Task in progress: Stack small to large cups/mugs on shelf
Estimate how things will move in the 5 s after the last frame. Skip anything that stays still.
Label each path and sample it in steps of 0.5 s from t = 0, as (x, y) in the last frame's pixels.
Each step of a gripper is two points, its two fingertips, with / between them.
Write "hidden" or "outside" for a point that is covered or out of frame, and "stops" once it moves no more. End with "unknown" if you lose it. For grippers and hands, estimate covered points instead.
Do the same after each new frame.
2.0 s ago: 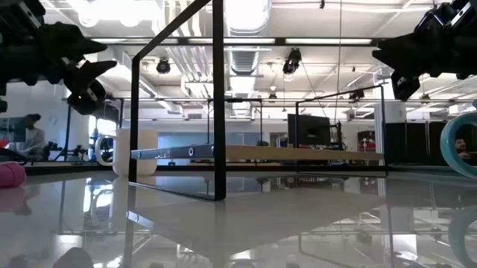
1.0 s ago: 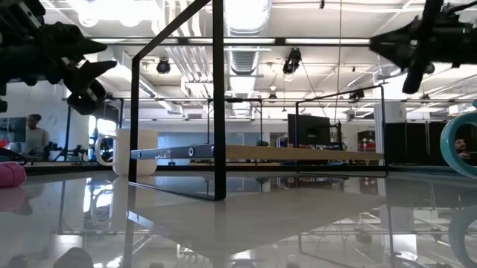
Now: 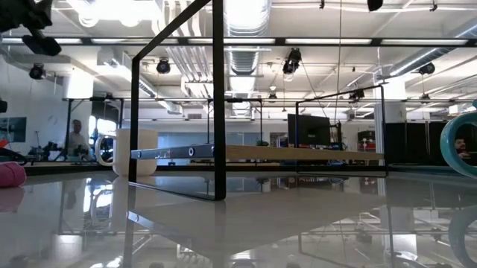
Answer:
white mug: (132, 152) (132, 152) (132, 152) (132, 152) (132, 152) (132, 152) (142, 137) (153, 122) (168, 103) (191, 78) (204, 76)
robot's left gripper: outside (99, 24)/(102, 15) (96, 65)/(103, 62) (136, 100)/(143, 98) (120, 126)/(124, 125) (120, 128)/(125, 125) (126, 140)/(132, 138) (136, 146)/(136, 146) (188, 79)/(188, 79) (207, 71)/(207, 71) (220, 86)/(220, 86)
robot's right gripper: outside (287, 12)/(290, 16) (283, 52)/(291, 58) (285, 62)/(296, 70) (293, 60)/(304, 68) (293, 62)/(305, 69) (295, 65)/(306, 71) (300, 69)/(311, 75) (307, 69)/(320, 75) (298, 63)/(311, 71) (298, 66)/(311, 74)

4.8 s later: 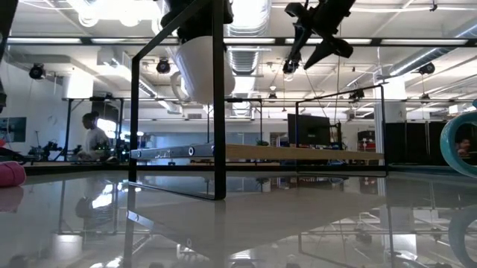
white mug: (203, 71) (206, 83) (204, 90) (202, 96) (205, 98) (209, 99) (211, 100) (212, 105) stops
robot's left gripper: (217, 75)/(217, 75) (224, 84)/(224, 84) (230, 83)/(230, 83) (223, 92)/(223, 92) (235, 98)/(235, 98) (229, 106)/(229, 106) (232, 101)/(232, 101) (235, 101)/(230, 100) (241, 82)/(236, 81) (236, 67)/(233, 65) (256, 32)/(256, 27)
robot's right gripper: (292, 61)/(304, 69) (296, 62)/(309, 71) (295, 57)/(309, 66) (295, 56)/(309, 66) (295, 56)/(309, 66) (295, 55)/(309, 65) (295, 55)/(309, 65) (295, 56)/(309, 66) (296, 55)/(310, 64) (356, 46)/(370, 54) (472, 25)/(475, 38)

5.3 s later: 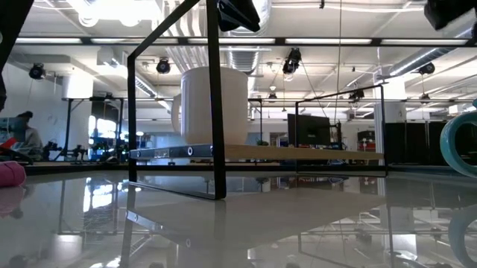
teal mug: (464, 143) (462, 143) (460, 131) (377, 45) (284, 89) (272, 115) stops
robot's left gripper: (256, 28)/(255, 22) (255, 31)/(255, 26) (245, 51)/(245, 46) (222, 46)/(222, 43) (184, 37)/(183, 32) (155, 56)/(154, 53) (133, 67)/(132, 64) (125, 73)/(123, 70) (126, 71)/(125, 68) (69, 62)/(66, 56) outside
robot's right gripper: outside outside outside (396, 55)/(397, 55) (308, 95)/(308, 95) (289, 118)/(289, 118) (286, 110)/(291, 111) (283, 106)/(294, 109) (292, 98)/(304, 101) (296, 63)/(307, 66) (294, 61)/(303, 63)

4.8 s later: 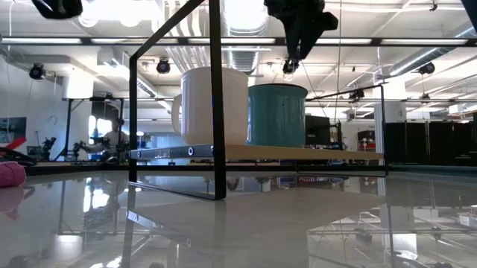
dark green cup: hidden hidden hidden hidden hidden (86, 63) (204, 77) (274, 81) (307, 94) (312, 99) (317, 100)
robot's left gripper: (55, 3)/outside outside outside outside outside (90, 46)/(90, 46) (199, 67)/(199, 67) (266, 72)/(266, 72) (296, 85)/(296, 85) (301, 95)/(301, 95) (305, 93)/(305, 93)
robot's right gripper: (293, 56)/(303, 60) (297, 66)/(306, 68) (302, 71)/(309, 72) (306, 58)/(311, 59) (321, 37)/(327, 40) (376, 56)/(385, 57) (358, 52)/(371, 54) (338, 39)/(351, 44) (354, 48)/(367, 53) (370, 55)/(371, 55) (349, 88)/(349, 88)

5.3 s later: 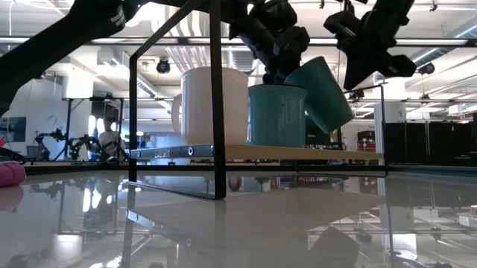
teal mug: (274, 115) (274, 115) (274, 115) (274, 115) (274, 115) (274, 115) (274, 115) (271, 116) (265, 116) stops
dark green cup: (319, 95) (321, 114) (323, 114) (333, 114) (342, 115) (339, 115) (334, 115) (325, 116) (313, 117) stops
wooden shelf with black metal frame: (246, 141) (246, 141) (246, 141) (246, 141) (246, 141) (246, 141) (246, 141) (243, 141) (236, 141) stops
robot's left gripper: (308, 90)/(308, 90) (306, 101)/(308, 99) (313, 91)/(315, 88) (316, 93)/(319, 90) (322, 87)/(325, 84) (309, 99)/(312, 97) (298, 111)/(300, 108) (296, 119)/(298, 117) (287, 118)/(289, 116) (280, 115)/(282, 113) (278, 120)/(280, 118)
robot's right gripper: (347, 90)/(347, 90) (342, 99)/(342, 99) (344, 103)/(344, 103) (343, 87)/(343, 87) (365, 80)/(365, 80) (386, 96)/(386, 96) (370, 110)/(370, 110) (349, 115)/(349, 115) (335, 115)/(335, 115) (327, 111)/(327, 111) (336, 106)/(336, 106)

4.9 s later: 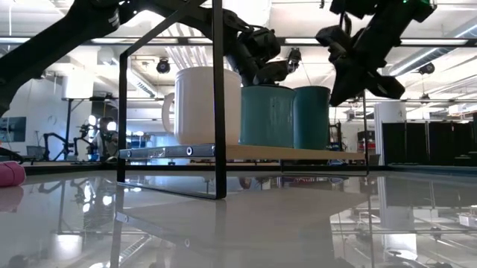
robot's left gripper: (278, 120)/(280, 118) (278, 120)/(279, 119) (277, 119)/(278, 117) (278, 118)/(279, 117) (279, 118)/(281, 116) (279, 118)/(280, 117) (279, 118)/(280, 117) (274, 120)/(276, 118) (267, 60)/(268, 57) outside outside
robot's right gripper: (331, 107)/(331, 107) (337, 105)/(337, 105) (325, 107)/(325, 107) (320, 115)/(320, 115) (328, 115)/(328, 115) (322, 112)/(322, 112) (324, 118)/(324, 118) (320, 119)/(320, 119) (328, 81)/(328, 81) outside outside

